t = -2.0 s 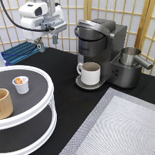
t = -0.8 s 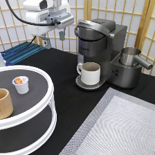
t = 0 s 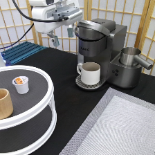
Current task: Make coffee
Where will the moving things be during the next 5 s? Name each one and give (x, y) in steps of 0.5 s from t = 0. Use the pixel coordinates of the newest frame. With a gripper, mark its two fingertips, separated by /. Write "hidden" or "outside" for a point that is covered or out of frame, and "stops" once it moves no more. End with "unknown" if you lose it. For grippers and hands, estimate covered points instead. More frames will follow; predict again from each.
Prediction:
gray coffee maker lid with silver handle: (93, 30) (93, 30) (94, 28) (94, 23) (94, 20) (95, 18) (96, 17) stops

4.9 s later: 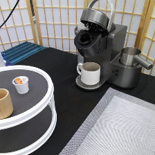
gripper: outside outside outside outside outside outside outside/(14, 0) outside outside outside/(19, 5) (23, 5)/(22, 14)

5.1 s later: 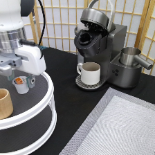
white coffee pod with orange label: (21, 85) (19, 84) (18, 80) (17, 77) (24, 65) (38, 48) (51, 33) (61, 23) (69, 21) (74, 24) (79, 27)
gripper: (24, 5)/(22, 15) (26, 7)/(24, 17) (25, 7)/(24, 15) (24, 7)/(23, 13) outside outside outside outside outside outside outside

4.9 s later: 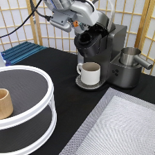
white coffee pod with orange label: (78, 26) (81, 31) (82, 32) (82, 35) (83, 35) (84, 36) stops
gripper: outside outside outside outside/(91, 2) outside/(94, 2) outside/(95, 5) outside/(96, 6) outside/(98, 9) outside outside outside

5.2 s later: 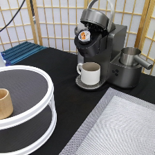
white coffee pod with orange label: (85, 36) (85, 36) (85, 36) (88, 36) (90, 37) hidden hidden hidden hidden hidden hidden
gray coffee maker lid with silver handle: (96, 16) (96, 16) (96, 17) (95, 20) (93, 25) (93, 26) (93, 26) (93, 26) (93, 26) (93, 27) (93, 29)

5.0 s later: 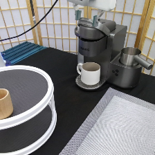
gripper: outside outside outside/(92, 2) (91, 0)/(88, 16) (87, 11)/(84, 26) (82, 9)/(81, 25) (69, 2)/(68, 19) outside outside outside outside

